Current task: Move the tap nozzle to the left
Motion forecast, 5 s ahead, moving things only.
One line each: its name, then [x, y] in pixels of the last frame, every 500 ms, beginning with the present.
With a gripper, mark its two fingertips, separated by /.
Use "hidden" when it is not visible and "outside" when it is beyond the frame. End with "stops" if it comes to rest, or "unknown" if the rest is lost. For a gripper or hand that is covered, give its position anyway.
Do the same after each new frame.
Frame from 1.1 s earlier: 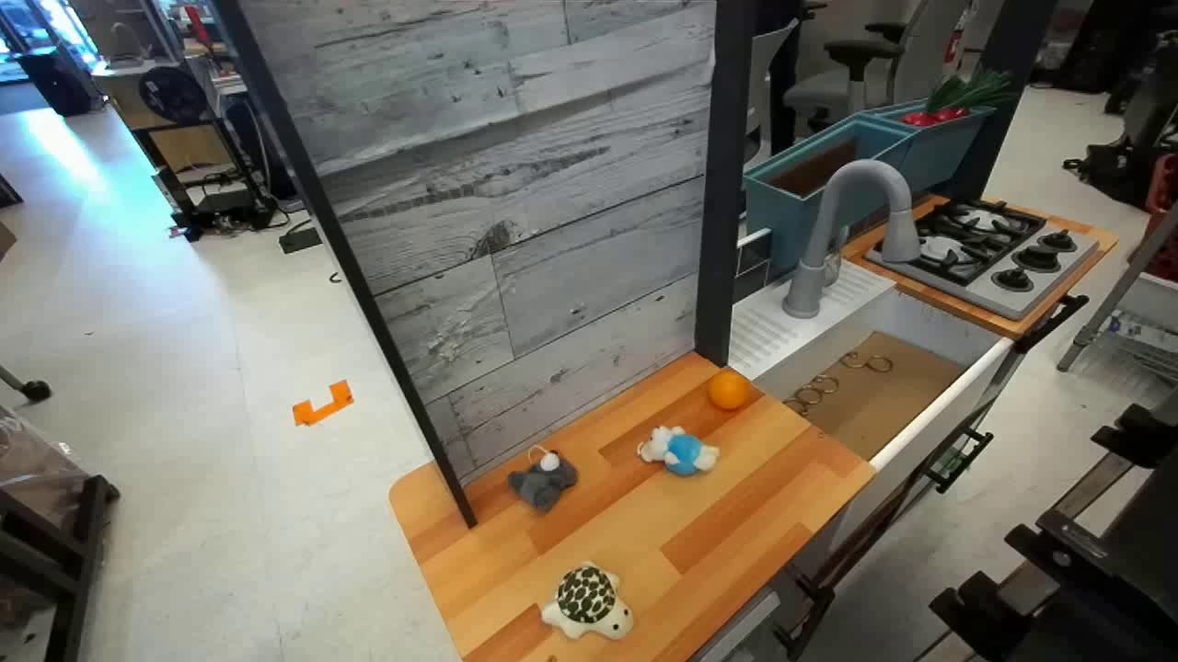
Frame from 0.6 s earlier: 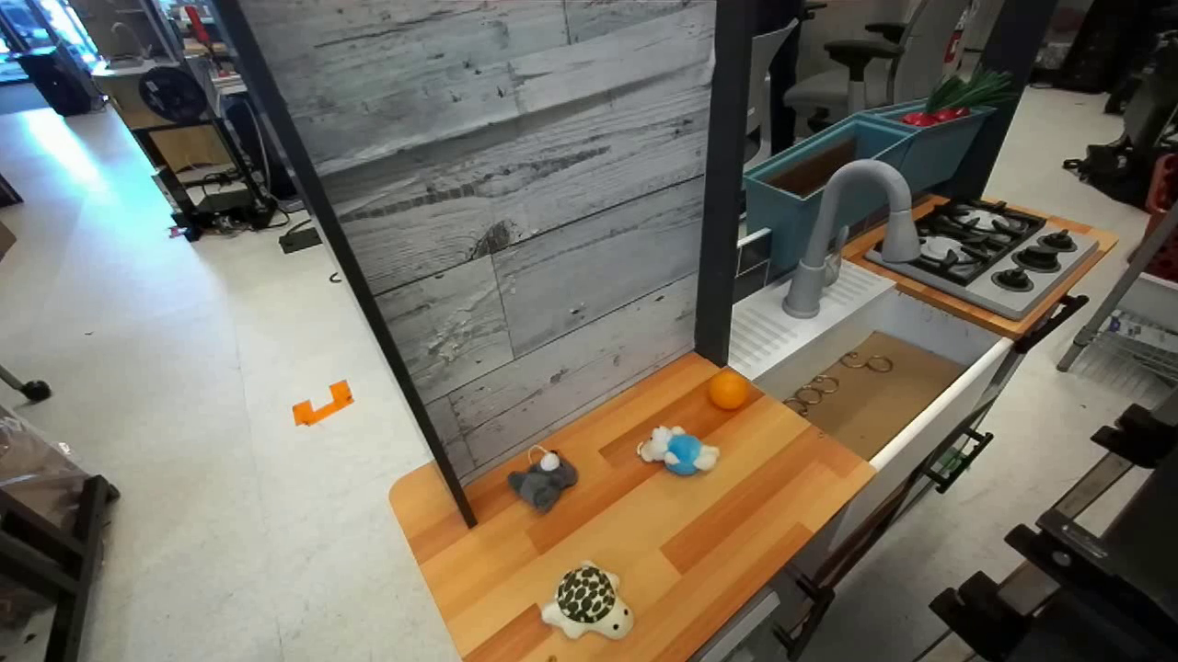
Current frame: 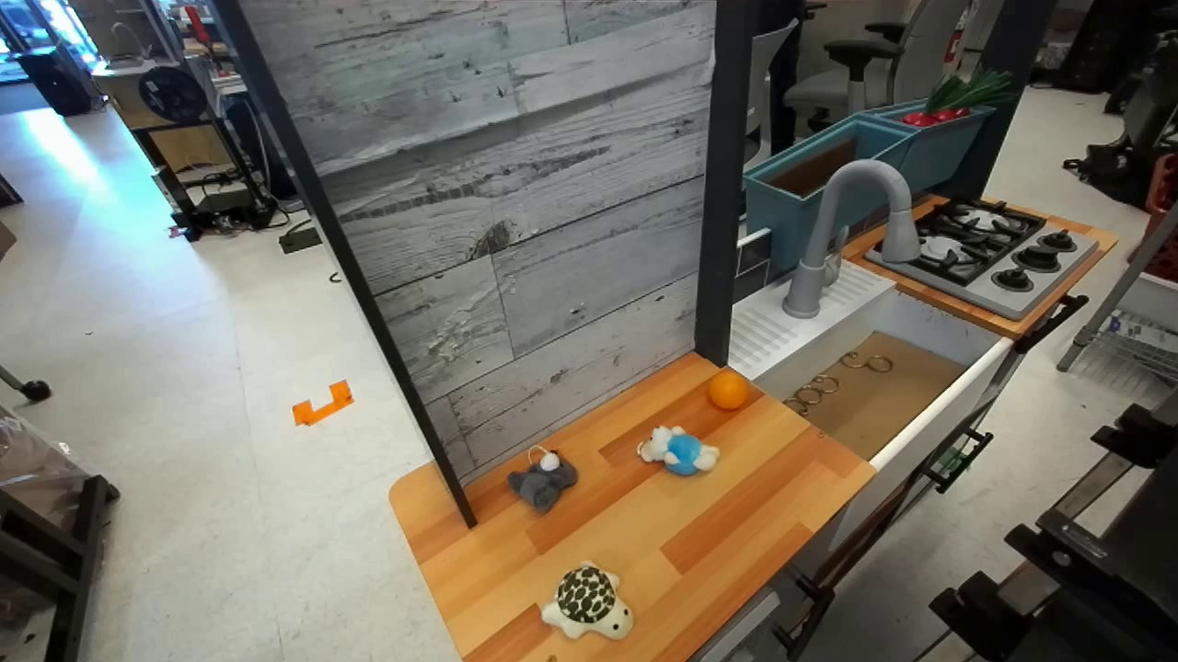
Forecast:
black two-finger gripper: outside outside outside [1027, 51]/[1089, 59] [968, 154]/[1029, 143] [902, 228]/[961, 209] [882, 255]/[940, 229] [861, 282]/[918, 249] [854, 294]/[909, 259] [843, 309]/[897, 272] [758, 373]/[819, 329]

